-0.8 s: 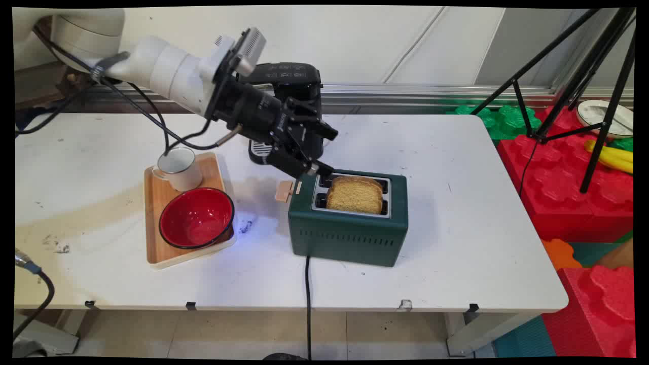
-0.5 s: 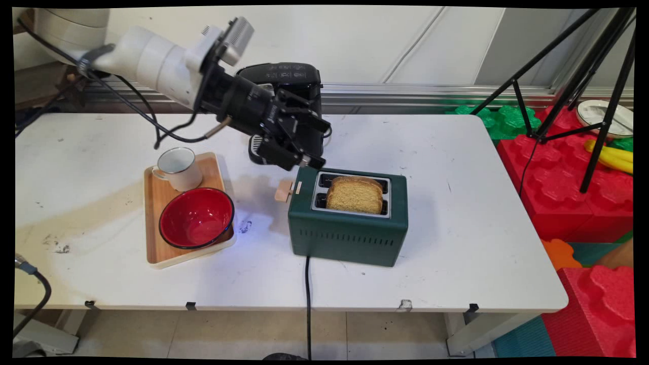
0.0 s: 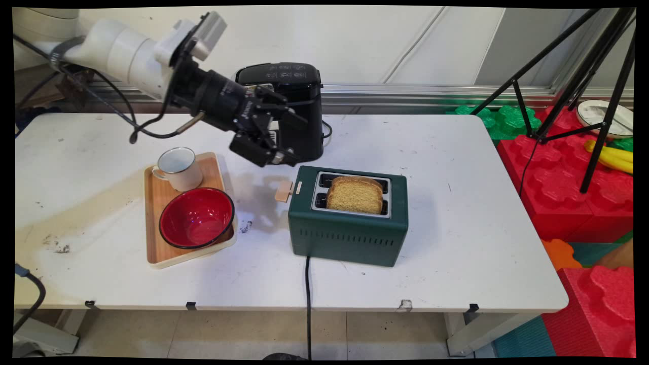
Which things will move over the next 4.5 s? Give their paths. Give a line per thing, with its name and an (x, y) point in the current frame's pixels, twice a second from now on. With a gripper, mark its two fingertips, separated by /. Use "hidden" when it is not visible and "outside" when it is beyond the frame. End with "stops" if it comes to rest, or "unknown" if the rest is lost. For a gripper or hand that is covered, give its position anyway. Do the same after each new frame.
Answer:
beige toaster lever: (284, 191) (284, 191) (284, 191) (284, 191) (284, 191) (284, 191) (284, 192) (284, 198) (285, 203) (285, 205)
black robot gripper: (298, 160)/(306, 123) (280, 167)/(290, 130) (274, 177)/(285, 142) (275, 181)/(284, 156) (277, 181)/(282, 171) (281, 185)/(284, 180) (285, 191)/(288, 186) (287, 196)/(290, 191) (287, 200)/(290, 196) (287, 202)/(290, 198)

